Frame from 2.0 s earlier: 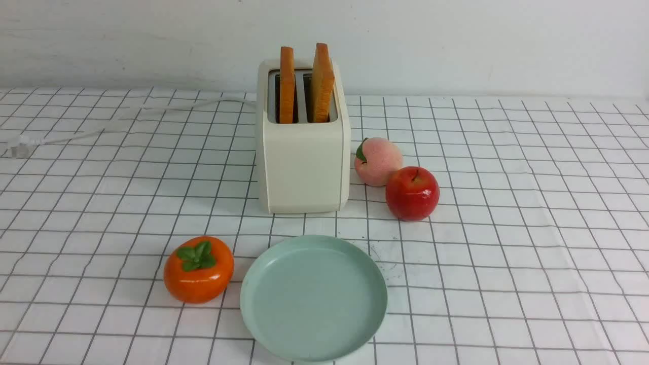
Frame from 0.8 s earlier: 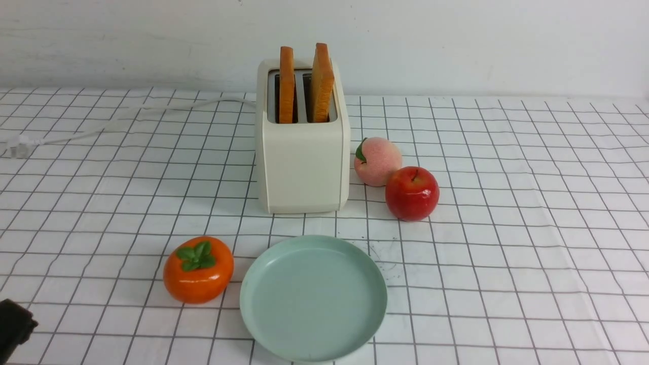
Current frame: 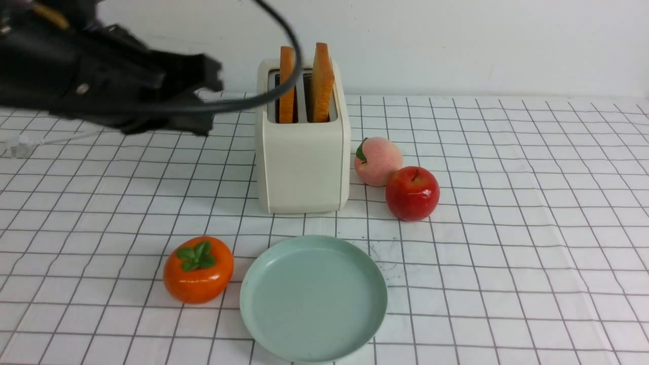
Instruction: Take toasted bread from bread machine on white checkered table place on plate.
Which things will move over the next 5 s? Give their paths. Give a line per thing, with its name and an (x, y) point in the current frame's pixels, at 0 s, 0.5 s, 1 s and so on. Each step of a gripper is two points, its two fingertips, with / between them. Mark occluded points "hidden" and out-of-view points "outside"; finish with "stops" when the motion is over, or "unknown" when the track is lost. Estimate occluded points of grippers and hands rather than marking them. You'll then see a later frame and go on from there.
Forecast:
slice of toast: (287, 89) (287, 89) (287, 89) (277, 60) (268, 30) (254, 91) (305, 219) (334, 288) (321, 293) (319, 282) (314, 288)
robot's left gripper: (207, 119)/(207, 119) (262, 56)/(290, 53) (269, 69)/(303, 69) (282, 87)/(297, 87) (271, 27)/(282, 27) outside (314, 261)/(324, 260) (319, 260)/(328, 260) (315, 279)/(324, 279) (312, 263)/(321, 262) (303, 262)/(329, 263)

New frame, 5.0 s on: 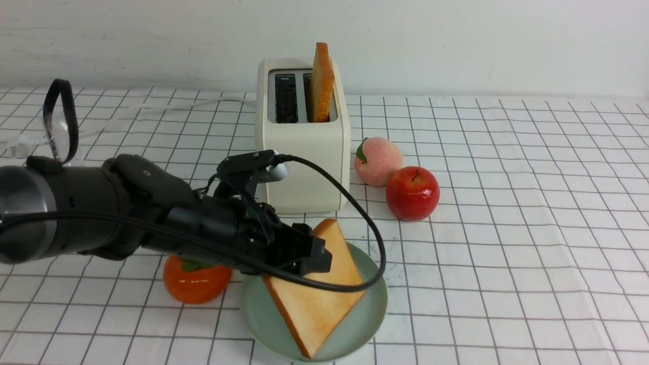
slice of toast: (314, 288) (300, 294) stops
slice of toast: (321, 87) (321, 87) (321, 87) (321, 87) (321, 87) (321, 87) (321, 87) (321, 87) (320, 87) (326, 59) (376, 38)
robot's left gripper: (303, 262)/(329, 263) (272, 236)/(310, 243) (296, 179)/(296, 179) (136, 162)/(136, 162) (78, 225)/(78, 225) (83, 228)/(83, 228) (89, 235)/(89, 235) (92, 238)/(92, 238) (96, 243)/(97, 243) stops
robot's right gripper: outside outside outside outside outside (564, 244)/(568, 243) (351, 90)/(369, 89) (311, 75)/(351, 75) (308, 83)/(329, 83) (317, 53)/(326, 53) outside

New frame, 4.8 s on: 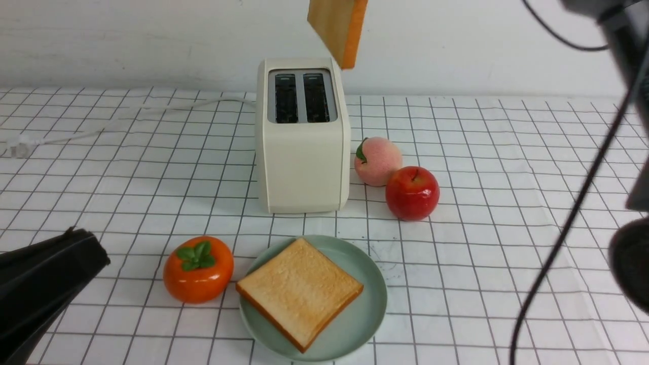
slice of toast: (338, 17) (434, 69) (387, 139) (339, 209) (304, 270) (316, 286) stops
robot's left gripper: (96, 243)/(97, 244) (96, 243)/(97, 244) (96, 243)/(98, 245) (98, 245)/(101, 247) (102, 250)/(105, 253) (102, 250)/(105, 253) (83, 229)/(87, 231) (21, 277)/(21, 277) (93, 353)/(93, 353) (98, 360)/(98, 360) (99, 360)/(99, 360)
robot's right gripper: outside (444, 44)/(455, 43) (335, 233)/(344, 234) (317, 239)/(324, 242) (325, 258)/(335, 262) (339, 263)/(375, 264) (463, 239)/(483, 236) outside outside outside outside

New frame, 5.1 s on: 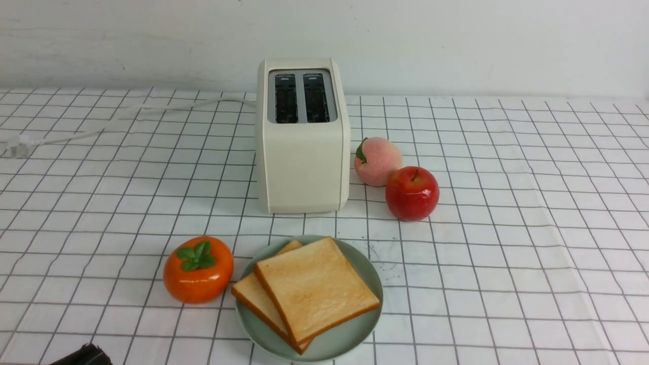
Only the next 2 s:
robot's left gripper: (98, 360)/(99, 360) (98, 359)/(99, 361) (69, 331)/(72, 333) outside outside

